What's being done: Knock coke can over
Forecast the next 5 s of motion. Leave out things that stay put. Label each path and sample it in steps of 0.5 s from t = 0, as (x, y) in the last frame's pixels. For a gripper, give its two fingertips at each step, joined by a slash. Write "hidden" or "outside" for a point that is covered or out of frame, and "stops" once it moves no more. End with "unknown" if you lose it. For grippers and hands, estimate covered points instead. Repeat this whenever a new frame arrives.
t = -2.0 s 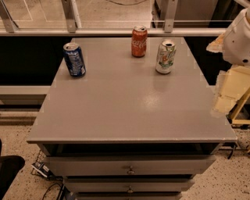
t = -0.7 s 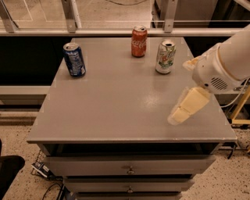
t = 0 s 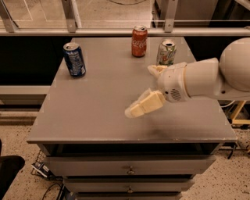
robot gripper: (127, 114)/(149, 68) (110, 95)/(139, 53) (104, 89)/(136, 47) (99, 81)/(131, 42) (88, 67)/(123, 32) (77, 58)/(112, 27) (64, 61)/(98, 34) (59, 62)/(93, 34) (61, 65)/(94, 37) (63, 65)/(92, 41) (64, 60)/(85, 43)

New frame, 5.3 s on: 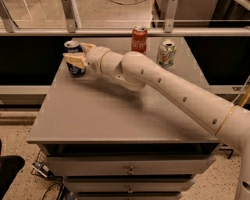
blue pepsi can: (75, 58) (73, 59) (73, 57) (65, 52) (55, 42) (63, 37) (81, 46) (89, 58) (89, 70) (87, 73) (86, 73)
robot gripper: (65, 56)/(79, 44) (63, 56)/(78, 44) (62, 55)/(77, 42) (53, 51)/(66, 37) (41, 43)/(52, 30) (49, 41)/(58, 29) (70, 53)/(76, 41) (80, 65)/(84, 53) (80, 77)/(85, 65) (79, 82)/(83, 69) (78, 84)/(82, 70)

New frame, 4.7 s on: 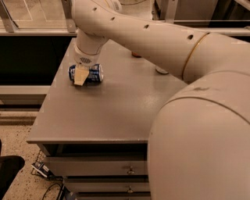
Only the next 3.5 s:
robot gripper: (78, 84)/(82, 70) (78, 84)/(82, 70) (77, 89)/(84, 62) (78, 92)/(86, 52) (81, 86)/(90, 43) (87, 79)/(99, 34) (96, 71)/(117, 25) (99, 70)/(125, 26)

